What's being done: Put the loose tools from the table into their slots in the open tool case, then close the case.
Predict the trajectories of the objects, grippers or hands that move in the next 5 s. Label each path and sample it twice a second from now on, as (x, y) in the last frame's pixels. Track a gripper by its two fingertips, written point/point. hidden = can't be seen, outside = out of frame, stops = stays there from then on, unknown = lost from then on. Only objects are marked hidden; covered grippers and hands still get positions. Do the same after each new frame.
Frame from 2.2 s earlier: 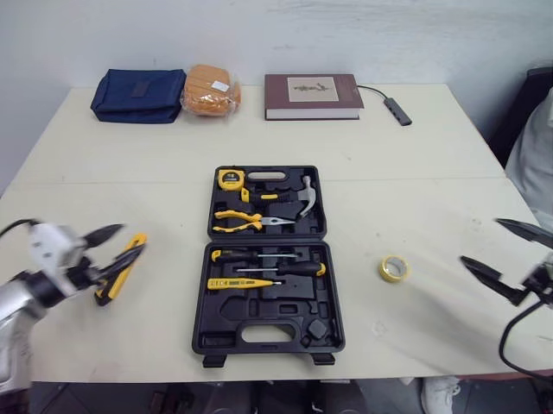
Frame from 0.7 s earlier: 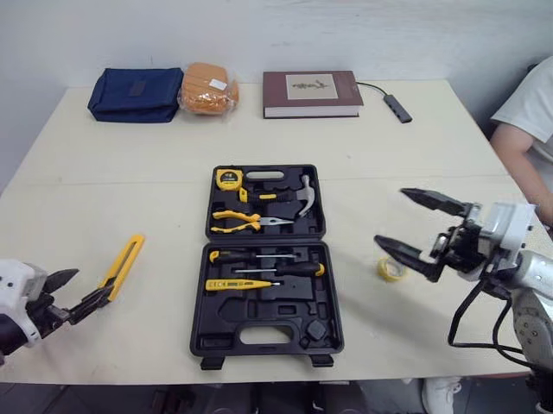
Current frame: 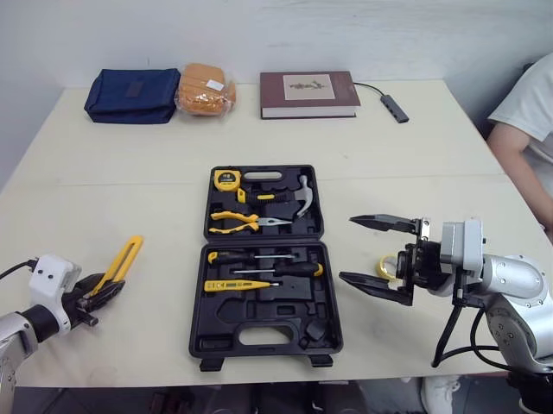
yellow utility knife: (116, 270) (137, 253) (194, 283) (251, 313) (284, 327) (281, 318) (278, 310) stops
left gripper: (109, 274)/(125, 281) (129, 254)/(146, 263) (182, 278)/(194, 296) (236, 303)/(242, 329) (267, 316)/(269, 345) (266, 311)/(267, 333) (265, 306)/(265, 325) (267, 303)/(268, 327) (270, 301)/(272, 329) (275, 288)/(275, 311) (279, 283)/(278, 299)
right gripper: (349, 219)/(339, 274) (372, 220)/(359, 272) (377, 238)/(364, 292) (382, 257)/(369, 312) (385, 268)/(372, 324) (386, 268)/(372, 324) (387, 268)/(372, 323) (386, 266)/(372, 321) (386, 264)/(372, 319) (384, 260)/(370, 314) (385, 258)/(370, 310)

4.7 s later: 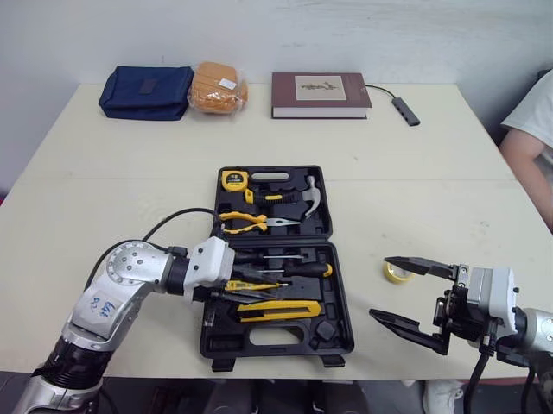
left gripper: (278, 279)/(276, 298) (280, 286)/(279, 301) (282, 292)/(281, 304) (284, 298)/(283, 307) (214, 259)/(229, 283) (88, 265)/(100, 282) (87, 267)/(93, 281) (173, 231)/(184, 261) (247, 206)/(262, 251) (279, 229)/(287, 281) (297, 243)/(302, 301)
right gripper: (384, 259)/(369, 311) (385, 257)/(370, 308) (387, 256)/(371, 305) (389, 254)/(372, 302) (459, 253)/(428, 291) outside outside outside (467, 235)/(444, 269) (427, 257)/(417, 293) (401, 270)/(398, 303)

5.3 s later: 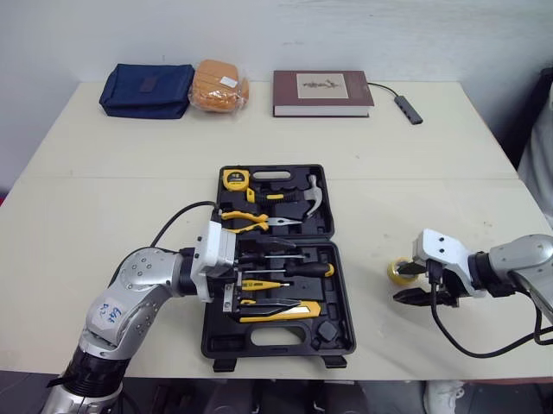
yellow tape roll: (402, 271) (368, 288) (340, 315) (335, 328) stops
left gripper: (296, 245)/(301, 303) (282, 258)/(286, 324) (268, 276)/(270, 344) (265, 282)/(265, 347) (264, 283)/(264, 347) (263, 283)/(262, 346) (262, 282)/(262, 344) (259, 283)/(257, 344) (252, 281)/(251, 341) (228, 266)/(231, 312) (177, 248)/(187, 261)
right gripper: (397, 270)/(393, 297) (370, 290)/(369, 300) (343, 319)/(343, 331) (337, 331)/(339, 344) (336, 329)/(342, 343) (336, 329)/(344, 344) (333, 330)/(342, 349) (327, 333)/(332, 349) (318, 334)/(318, 340) (336, 306)/(335, 311) (386, 243)/(385, 247)

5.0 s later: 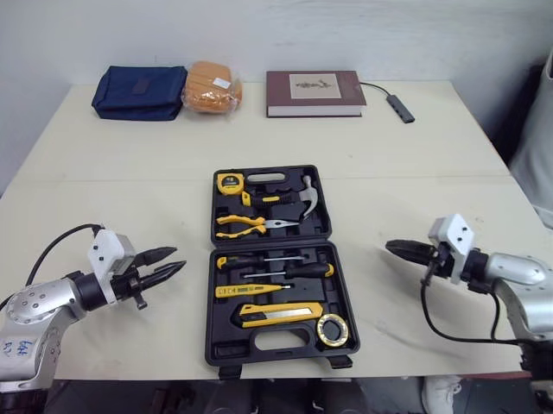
yellow utility knife: (277, 315) (277, 315) (277, 313) (276, 306) (279, 304) (281, 304) (280, 303) (278, 302) stops
left gripper: (177, 248)/(187, 261) (206, 256)/(206, 260) (217, 245)/(219, 249) (226, 236)/(227, 241) (224, 235)/(226, 240) (218, 228)/(220, 232) (219, 209)/(220, 212) (225, 208)/(225, 213) (230, 208)/(230, 213) stops
right gripper: (386, 243)/(385, 247) (334, 235)/(334, 239) (330, 239)/(330, 243) (337, 241)/(337, 246) (340, 239)/(339, 244) (349, 228)/(349, 233) (361, 213)/(360, 216) (347, 213)/(346, 216) (336, 210)/(336, 215) (334, 205)/(334, 210) (327, 207)/(328, 212)

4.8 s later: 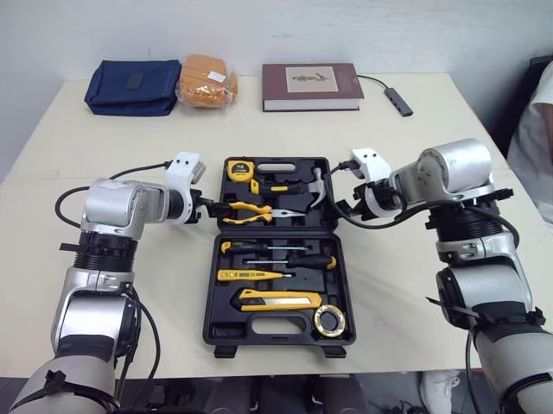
yellow utility knife: (276, 301) (276, 301) (277, 287) (274, 257) (281, 265) (289, 271) hidden hidden hidden hidden hidden
yellow tape roll: (329, 321) (329, 321) (331, 305) (322, 276) (330, 285) (340, 290) hidden hidden hidden hidden hidden
black plastic tool case: (277, 256) (277, 256) (280, 240) (280, 186) (288, 223) (297, 252) (296, 256) (296, 257) (297, 257) (296, 263) (295, 272)
left gripper: (233, 207)/(233, 212) (237, 207)/(237, 213) (237, 199)/(237, 205) (222, 160)/(226, 166) (199, 184)/(212, 199) (167, 192)/(193, 217) (159, 181)/(187, 204) (213, 180)/(220, 187) (243, 197)/(244, 201) (240, 211)/(241, 216) (238, 225)/(239, 230)
right gripper: (328, 207)/(329, 212) (326, 206)/(327, 212) (323, 192)/(324, 198) (336, 168)/(334, 175) (359, 196)/(348, 207) (386, 231)/(369, 248) (402, 270)/(391, 287) (386, 317)/(383, 324) (367, 316)/(366, 319) (364, 299)/(363, 302) (361, 291)/(359, 295)

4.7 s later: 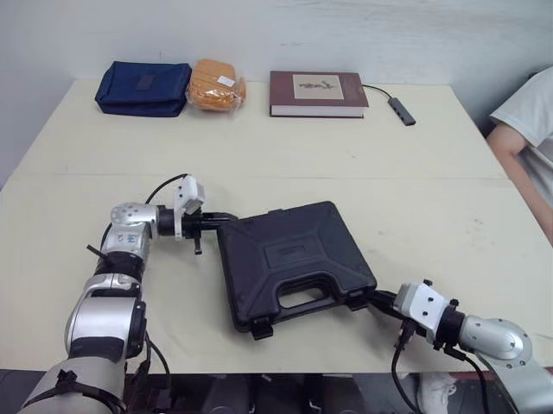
black plastic tool case: (296, 266) (294, 276) (291, 281) (285, 276) (288, 276) (288, 276) (288, 277) (287, 279) (285, 279) (282, 280) (276, 281)
left gripper: (237, 216)/(238, 221) (238, 231)/(239, 235) (235, 239)/(236, 243) (226, 237)/(226, 241) (288, 223)/(288, 228) (340, 238)/(340, 243) (348, 243)/(348, 247) (346, 248)/(346, 251) stops
right gripper: (365, 292)/(363, 295) (358, 291)/(356, 294) (354, 283)/(352, 287) (353, 265)/(352, 268) (378, 274)/(376, 278) (382, 274)/(380, 278) (374, 269)/(372, 272) (363, 261)/(362, 265) (361, 258)/(359, 261) (356, 258)/(354, 262) (348, 258)/(347, 262)

